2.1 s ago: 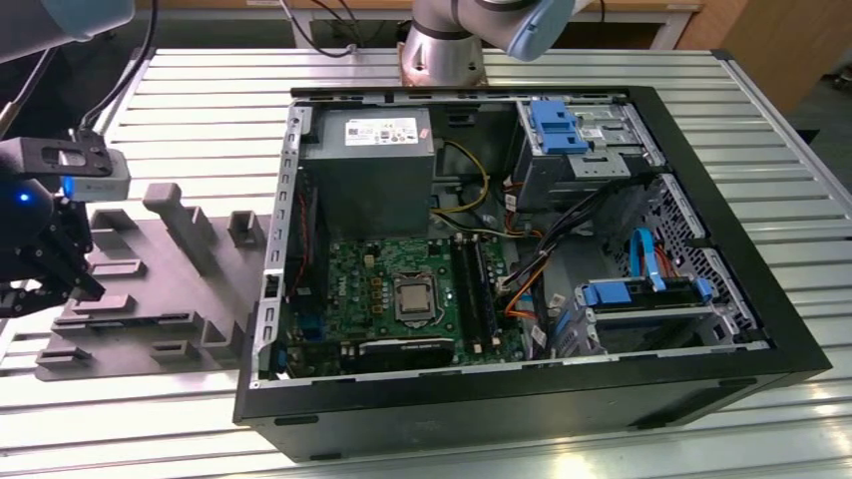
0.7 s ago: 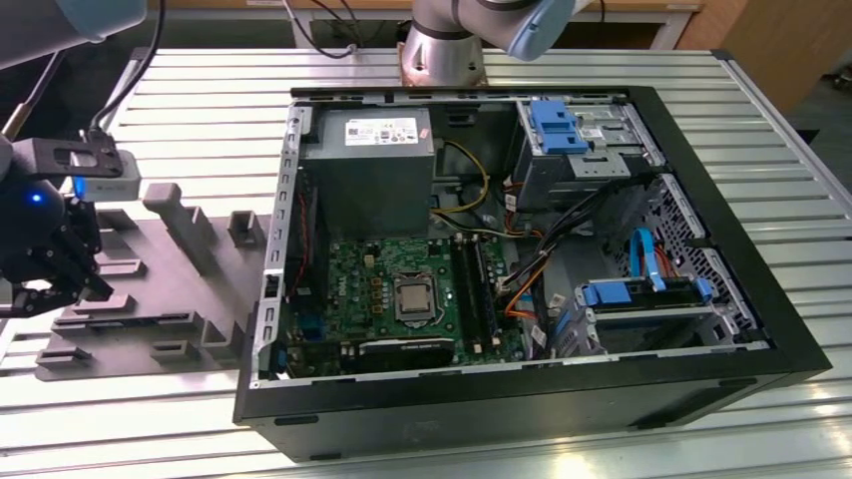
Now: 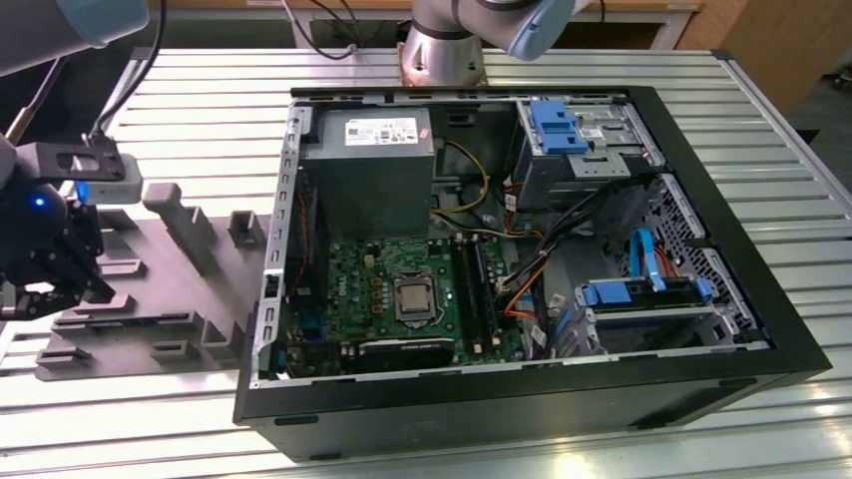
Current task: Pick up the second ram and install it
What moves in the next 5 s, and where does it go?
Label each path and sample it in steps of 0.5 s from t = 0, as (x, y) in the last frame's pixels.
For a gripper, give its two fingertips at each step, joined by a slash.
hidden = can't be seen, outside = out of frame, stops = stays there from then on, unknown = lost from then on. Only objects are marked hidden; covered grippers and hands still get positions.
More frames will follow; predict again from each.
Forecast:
gripper: (102, 299)/(102, 300) (102, 302)/(102, 302) (103, 304)/(103, 305) (104, 306)/(103, 306) (105, 307)/(105, 308) (106, 309)/(106, 309) (107, 310)/(107, 311) (107, 312)/(107, 312) (107, 313)/(107, 313) stops

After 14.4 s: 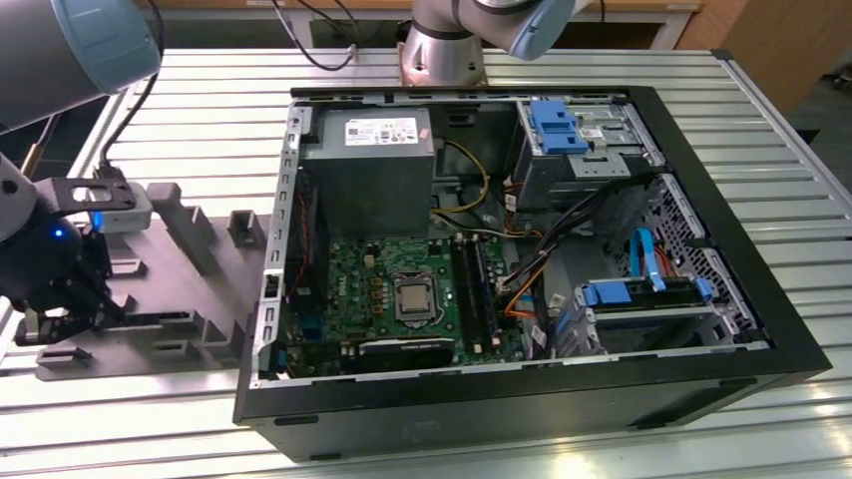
RAM stick: (122, 319) (120, 318) (119, 317) (117, 315) (116, 314) (115, 312) (113, 310) stops
gripper: (112, 320)/(112, 321) (110, 318)/(110, 319) (108, 317)/(108, 318) (106, 315)/(106, 316) (104, 312)/(104, 314) (102, 310)/(102, 312) (101, 308)/(100, 310) stops

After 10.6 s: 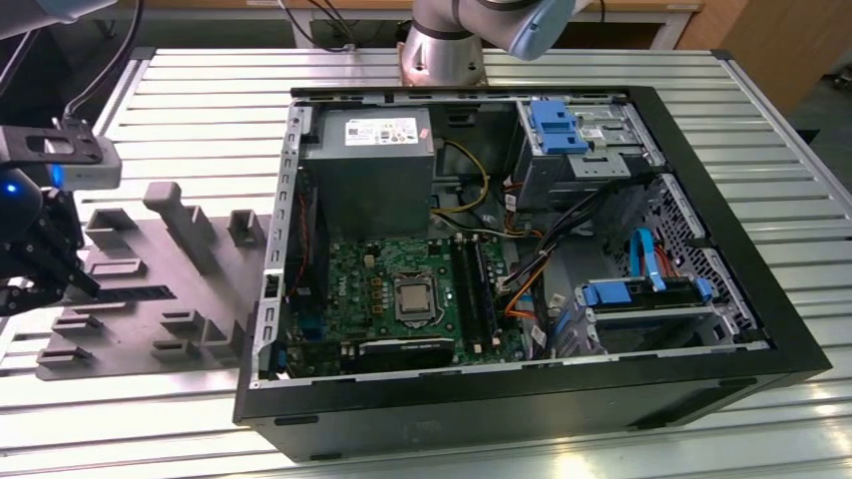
gripper: (86, 295)/(86, 296) (85, 294)/(85, 295) (84, 292)/(83, 294) (82, 291)/(82, 293) (82, 291)/(81, 292) (81, 290)/(81, 291) (81, 289)/(80, 291) (79, 288)/(79, 290) (78, 287)/(77, 288) stops

